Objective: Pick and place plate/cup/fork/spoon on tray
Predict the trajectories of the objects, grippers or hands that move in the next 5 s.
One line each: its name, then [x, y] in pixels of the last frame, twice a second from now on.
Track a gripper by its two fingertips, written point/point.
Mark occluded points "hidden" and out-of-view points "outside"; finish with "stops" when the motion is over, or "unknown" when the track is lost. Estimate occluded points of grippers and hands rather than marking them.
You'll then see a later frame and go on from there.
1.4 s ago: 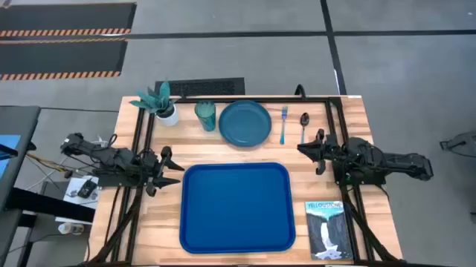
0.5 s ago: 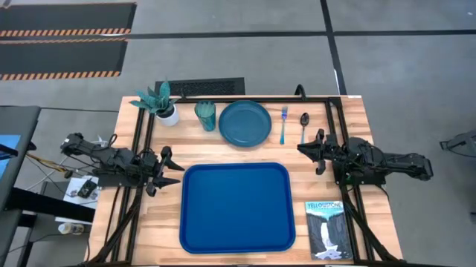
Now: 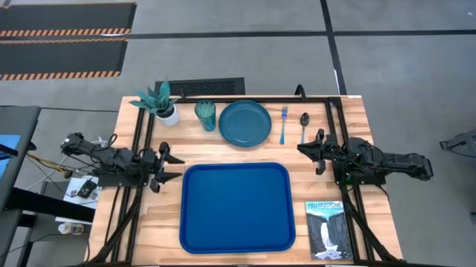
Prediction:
robot's left gripper: [185, 163]/[183, 174] [184, 152]/[184, 162] [179, 139]/[181, 146] [177, 130]/[178, 135] [192, 113]/[203, 119] [209, 90]/[219, 98] [234, 88]/[242, 98] [255, 120]/[256, 132] [258, 131]/[259, 144] [247, 134]/[248, 147] [250, 134]/[251, 146]
robot's right gripper: [297, 147]/[297, 144] [297, 147]/[298, 144] [299, 144]/[299, 142] [299, 141]/[299, 139] [300, 136]/[301, 133] stops

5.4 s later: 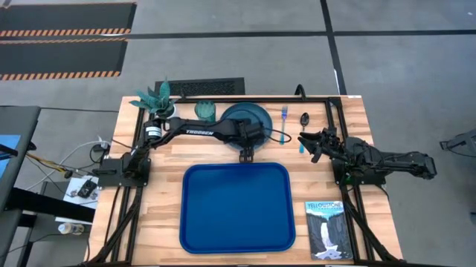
teal round plate: [246, 125] [246, 124] [248, 123] [248, 127] [239, 141] [214, 170] [208, 197] [213, 209] stops
robot's left gripper: [251, 138]/[252, 150] [246, 141]/[246, 148] [248, 141]/[248, 141] [260, 145]/[260, 145] [242, 164]/[242, 164] [210, 193]/[210, 193] [212, 224]/[212, 224] [214, 237]/[214, 238] [218, 242]/[218, 249] [216, 205]/[218, 214] [202, 138]/[206, 147]

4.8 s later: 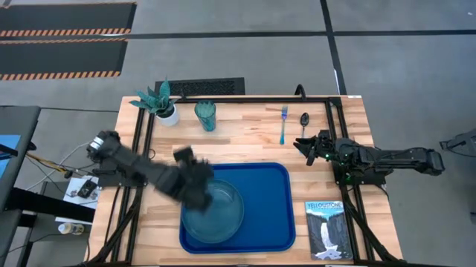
robot's left gripper: [203, 164]/[206, 173] [205, 112]/[208, 120] [209, 110]/[210, 117] [204, 117]/[205, 124] [203, 120]/[203, 120] [199, 138]/[199, 138] [195, 172]/[195, 172] [194, 182]/[194, 182] stops

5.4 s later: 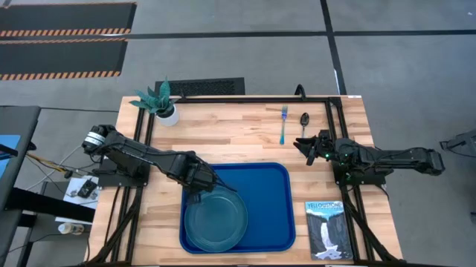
spoon with teal handle: [303, 133] [303, 133] [303, 133] [301, 131] [297, 130] [294, 128] [293, 127] [295, 131] [295, 139] [292, 148] [288, 151]
robot's left gripper: [195, 179]/[196, 183] [199, 168]/[201, 177] [206, 162]/[208, 172] [216, 140]/[221, 151] [222, 132]/[227, 142] [221, 132]/[227, 142] [219, 130]/[225, 141] [218, 131]/[224, 141] [217, 132]/[224, 142] [238, 137]/[245, 144] [244, 128]/[251, 131]
robot's right gripper: [293, 143]/[296, 139] [293, 143]/[296, 139] [293, 143]/[298, 141] [294, 130]/[300, 128] [302, 135]/[308, 133] [294, 131]/[300, 130] [287, 128]/[292, 128] [297, 135]/[298, 135] [300, 140]/[300, 140] [292, 153]/[292, 153] [283, 150]/[283, 150]

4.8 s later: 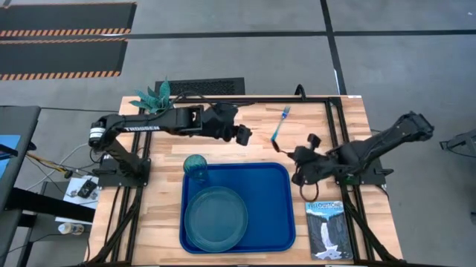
spoon with teal handle: [291, 154] [284, 147] [277, 140] [272, 136] [272, 135] [272, 134] [270, 139] [265, 150] [261, 175] [258, 202] [260, 209]
robot's left gripper: [244, 130]/[251, 133] [246, 128]/[253, 130] [244, 130]/[251, 132] [247, 130]/[254, 132] [248, 132]/[253, 133] [250, 132]/[250, 132] [250, 131]/[250, 131] [243, 135]/[243, 135] [249, 160]/[249, 160] [257, 185]/[257, 185] [259, 186]/[259, 186]
robot's right gripper: [287, 155]/[287, 155] [277, 149]/[277, 149] [273, 139]/[273, 139] [271, 133]/[271, 133] [270, 133]/[270, 133] [271, 132]/[271, 132] [268, 142]/[271, 135] [292, 178]/[296, 165] [314, 197]/[318, 184] stops

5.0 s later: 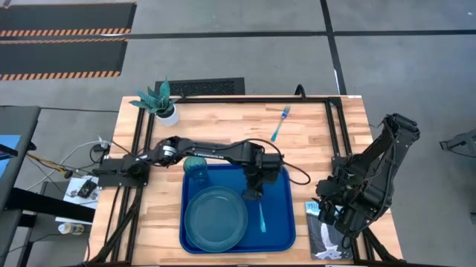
spoon with teal handle: [260, 209] [261, 210] [263, 211] [265, 212] [267, 210] [268, 209] [268, 210] [268, 213] stops
robot's left gripper: [259, 186]/[259, 186] [260, 189]/[260, 189] [256, 188]/[256, 188] [257, 188]/[257, 188] [259, 185]/[256, 192] [254, 172]/[253, 181] [230, 150]/[230, 150] [218, 144]/[218, 144] [211, 191]/[211, 191] [202, 227]/[202, 227] [193, 220]/[193, 220]
robot's right gripper: [312, 198]/[317, 185] [312, 199]/[316, 186] [311, 198]/[315, 185] [311, 198]/[315, 185] [310, 197]/[315, 185] [293, 205]/[294, 202] [276, 210]/[276, 210] [276, 221]/[276, 220] [273, 210]/[273, 210] [272, 220]/[272, 220] [267, 213]/[267, 212]

